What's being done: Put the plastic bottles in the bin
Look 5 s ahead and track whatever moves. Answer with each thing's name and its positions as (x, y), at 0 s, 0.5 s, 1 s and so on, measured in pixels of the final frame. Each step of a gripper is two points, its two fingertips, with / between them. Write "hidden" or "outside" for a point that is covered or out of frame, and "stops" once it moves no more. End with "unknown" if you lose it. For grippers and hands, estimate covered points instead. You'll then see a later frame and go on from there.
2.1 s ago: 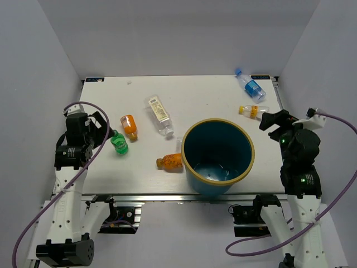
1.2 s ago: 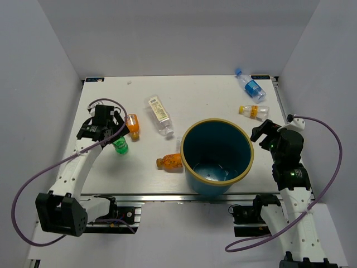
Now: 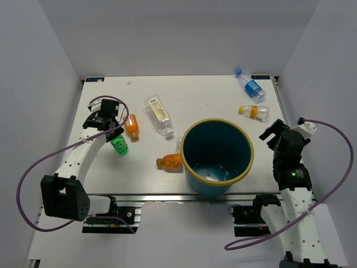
green bottle: (119, 142) (156, 126) (208, 105) (221, 134) (193, 164) stops
clear bottle with yellow cap: (254, 112) (254, 112) (254, 112) (254, 112) (254, 112) (254, 112) (254, 111) (256, 113) (260, 119) (265, 100) (220, 116)
robot's left gripper: (111, 137)/(117, 133) (119, 88)/(125, 84) (189, 87)/(194, 87) (208, 118)/(214, 121) (196, 106)/(214, 111) (130, 94)/(149, 86) (118, 115)/(133, 105) (114, 113)/(129, 103) (112, 124)/(128, 113) (114, 137)/(131, 127) (136, 146)/(152, 139)
robot's right gripper: (268, 129)/(285, 140) (267, 129)/(285, 140) (264, 128)/(281, 138) (257, 124)/(275, 132) (256, 113)/(272, 122) (257, 111)/(269, 123) (256, 107)/(264, 121) (258, 106)/(263, 120) (266, 113)/(269, 123) (270, 88)/(279, 95) (215, 112)/(223, 100)

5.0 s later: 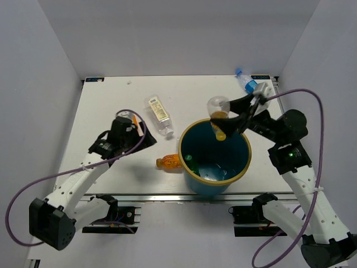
clear bottle with yellow cap: (219, 116) (219, 159) (210, 170) (212, 171) (212, 171) (212, 171) (212, 171) (210, 175) stops
patterned orange bottle: (171, 161) (171, 161) (171, 163) (171, 163) (159, 138) (177, 130) (216, 142) (214, 155) stops
robot's left gripper: (139, 147)/(155, 141) (148, 158)/(163, 149) (163, 166)/(175, 153) (168, 167)/(177, 157) (151, 143)/(159, 130) (169, 94)/(184, 86) (217, 128)/(233, 135) (178, 106)/(200, 107) (109, 113)/(127, 106) (115, 122)/(132, 118) (123, 127)/(135, 124)
robot's right gripper: (211, 118)/(219, 103) (211, 123)/(223, 108) (251, 110)/(269, 115) (269, 122)/(286, 132) (260, 136)/(276, 147) (255, 140)/(269, 151) (246, 139)/(261, 146) stops

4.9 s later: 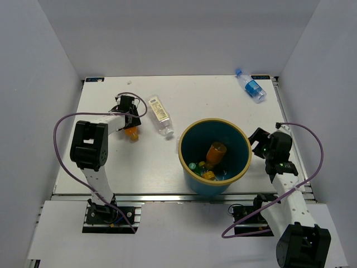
clear bottle with yellow cap: (210, 175) (210, 175) (211, 174) (215, 173) stops
orange juice bottle: (131, 127) (153, 105) (195, 132) (205, 166) (210, 175) (210, 175) (210, 174) (210, 174) (210, 174) stops
water bottle with blue cap: (251, 86) (251, 86) (251, 86) (251, 86) (251, 86) (251, 86) (250, 86) (245, 76) (217, 102) (209, 143) (211, 158)
robot's left gripper: (122, 127)/(135, 124) (130, 93)/(143, 88) (210, 130)/(223, 139) (200, 116)/(221, 124) (140, 102)/(159, 96) (123, 112)/(138, 103) (123, 114)/(138, 105) (122, 118)/(136, 108) (140, 124)/(155, 116) (146, 126)/(162, 120) (157, 122)/(174, 120)
robot's right gripper: (246, 140)/(261, 147) (247, 140)/(262, 147) (248, 139)/(263, 147) (250, 138)/(265, 146) (252, 99)/(269, 102) (250, 85)/(265, 81) (250, 96)/(259, 92) (259, 67)/(269, 66) (213, 131)/(219, 123) (213, 147)/(219, 131) (227, 104)/(242, 97)

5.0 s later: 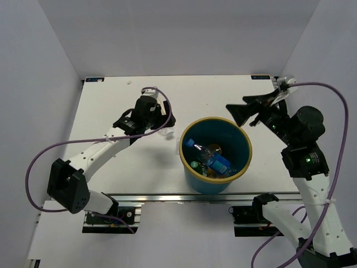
blue-label bottle with white cap: (186, 147) (186, 147) (186, 147) hidden hidden (198, 60) (212, 99) (226, 151) (229, 164) stops
robot's left gripper: (157, 122)/(174, 120) (173, 121)/(189, 126) (181, 129)/(193, 139) (179, 138)/(191, 146) (181, 131)/(190, 136) (181, 81)/(193, 84) (203, 127)/(215, 136) (198, 143)/(215, 156) (165, 102)/(188, 104) (155, 116)/(173, 113) (161, 130)/(177, 126)
robot's right gripper: (227, 104)/(242, 97) (246, 107)/(265, 111) (243, 119)/(261, 123) (240, 123)/(258, 125) (244, 122)/(262, 126) (255, 127)/(273, 134) (253, 128)/(270, 136) (252, 128)/(269, 135) (252, 129)/(268, 137) (253, 131)/(269, 139) (254, 131)/(270, 139)

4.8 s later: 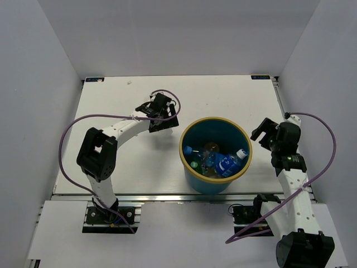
large clear bottle with cream label: (160, 116) (158, 114) (155, 105) (187, 81) (236, 124) (226, 130) (221, 149) stops
robot's left gripper: (159, 129)/(175, 125) (162, 135)/(174, 132) (157, 127)/(165, 126) (183, 113)/(193, 114) (214, 159)/(224, 165) (203, 160)/(215, 166) (195, 150)/(217, 160) (137, 101)/(159, 95) (140, 127)/(154, 120) (147, 126)/(161, 121) (147, 126)/(161, 122)
robot's right gripper: (254, 131)/(270, 139) (254, 131)/(270, 139) (253, 131)/(269, 139) (250, 132)/(265, 139) (248, 133)/(264, 140) (247, 133)/(263, 140) (247, 133)/(263, 140) (247, 134)/(262, 141) (241, 133)/(255, 139) (237, 135)/(251, 139) (238, 134)/(252, 138)

